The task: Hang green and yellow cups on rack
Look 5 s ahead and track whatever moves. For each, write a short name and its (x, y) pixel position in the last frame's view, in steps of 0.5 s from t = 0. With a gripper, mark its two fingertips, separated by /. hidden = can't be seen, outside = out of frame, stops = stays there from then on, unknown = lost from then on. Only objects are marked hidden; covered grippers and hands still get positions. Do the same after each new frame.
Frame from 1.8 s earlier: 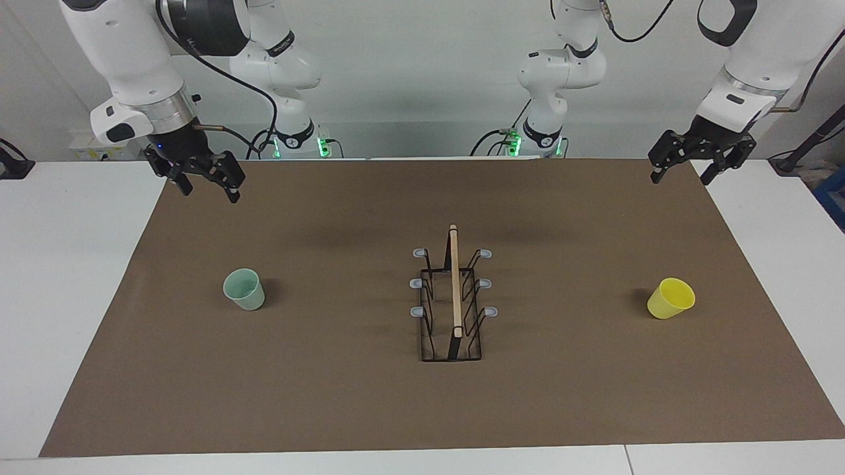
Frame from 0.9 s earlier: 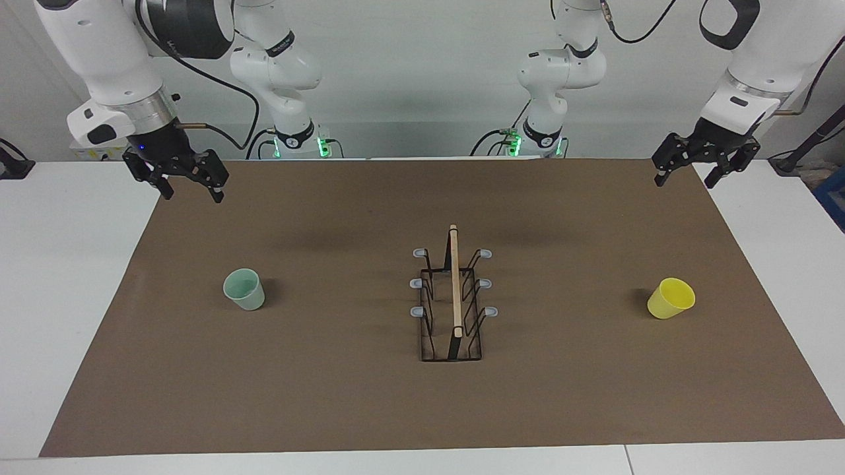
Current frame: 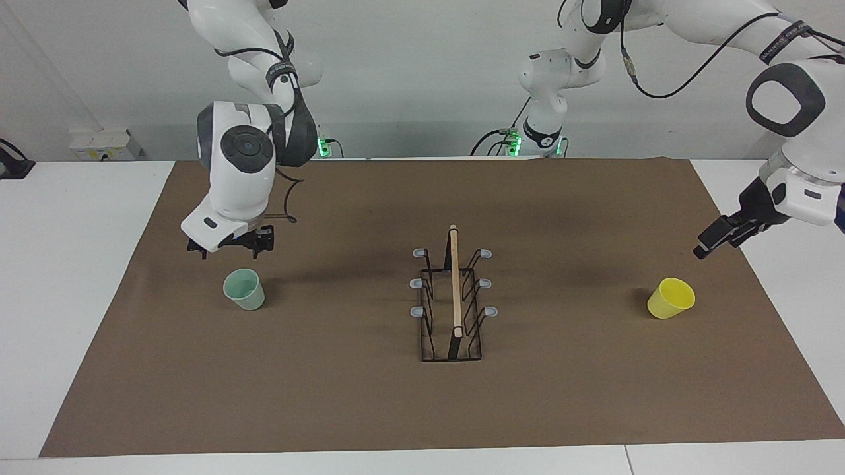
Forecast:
robot's left gripper: (701, 253)/(733, 242) (725, 298)/(731, 272) (732, 325)/(725, 292) (727, 329)/(710, 296) (708, 327)/(685, 296) (691, 318)/(665, 289) (681, 317)/(651, 290) (681, 321)/(650, 294) (674, 323)/(651, 304) (691, 321)/(665, 302) (685, 304)/(662, 284)
robot's right gripper: (206, 255)/(252, 255) (207, 262)/(253, 263) (216, 261)/(260, 265) (218, 260)/(260, 252) (237, 269)/(267, 251) (243, 277)/(260, 247) (275, 291)/(280, 259) (278, 298)/(281, 267) (262, 298)/(265, 268) (257, 302)/(257, 271) (241, 310)/(240, 279)

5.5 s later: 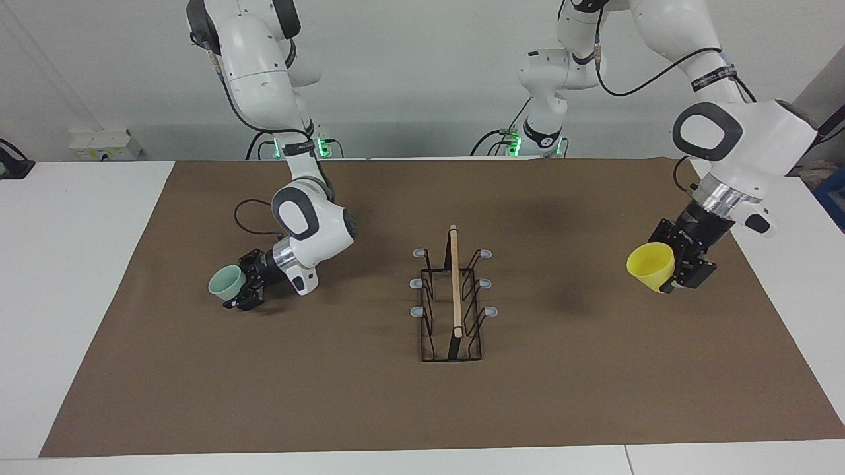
green cup: (230, 284) (233, 281) (258, 275) (342, 256) (383, 242) (405, 234) (389, 232) (384, 235) (401, 230) (414, 230) (418, 236)
yellow cup: (654, 267) (614, 266) (575, 262) (540, 250) (517, 249) (498, 249) (484, 258) (479, 265) stops
robot's left gripper: (661, 290)/(647, 269) (615, 289)/(610, 268) (576, 277)/(581, 258) (543, 266)/(555, 251) (520, 264)/(535, 251) (503, 268)/(520, 255) (486, 262)/(511, 246) (496, 259)/(521, 242) (549, 275)/(579, 255) (589, 286)/(624, 267) (618, 284)/(658, 268)
robot's right gripper: (225, 306)/(227, 283) (219, 304)/(226, 282) (268, 289)/(283, 270) (337, 266)/(358, 248) (372, 263)/(397, 243) (409, 259)/(436, 238) (382, 257)/(405, 234) (382, 258)/(404, 236) (407, 246)/(427, 226) (413, 252)/(432, 233) (419, 255)/(439, 235)

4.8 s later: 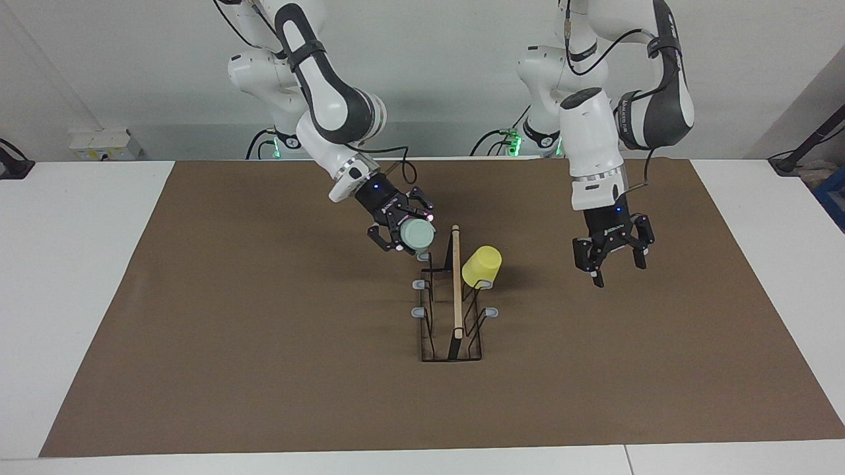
green cup: (417, 235) (420, 238) (420, 241) (420, 244) (417, 251) (420, 259) stops
robot's left gripper: (603, 285)/(641, 268) (639, 282)/(681, 268) (654, 266)/(697, 258) (663, 225)/(709, 223) (664, 188)/(711, 189) (657, 174)/(702, 176) stops
robot's right gripper: (416, 255)/(436, 235) (421, 257)/(441, 237) (420, 260)/(440, 240) (421, 264)/(441, 245) (416, 268)/(435, 250) (410, 269)/(437, 244) (406, 266)/(437, 241) (388, 258)/(424, 236) (350, 274)/(388, 255) (307, 292)/(346, 274) (261, 300)/(292, 275)

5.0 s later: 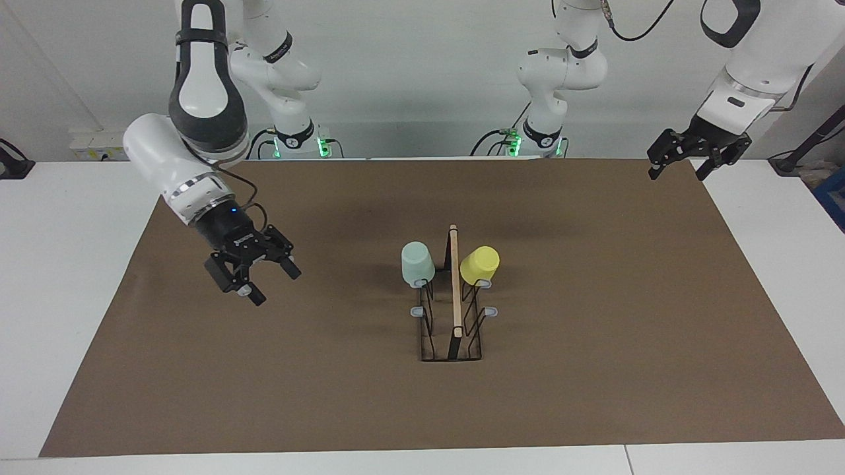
robot's right gripper: (266, 301)/(298, 277) (237, 288)/(268, 254) (232, 276)/(271, 244) (226, 255)/(270, 236) (200, 239)/(246, 230) (181, 237)/(227, 230) (187, 230)/(234, 227) (184, 229)/(231, 228) (178, 229)/(224, 229) stops

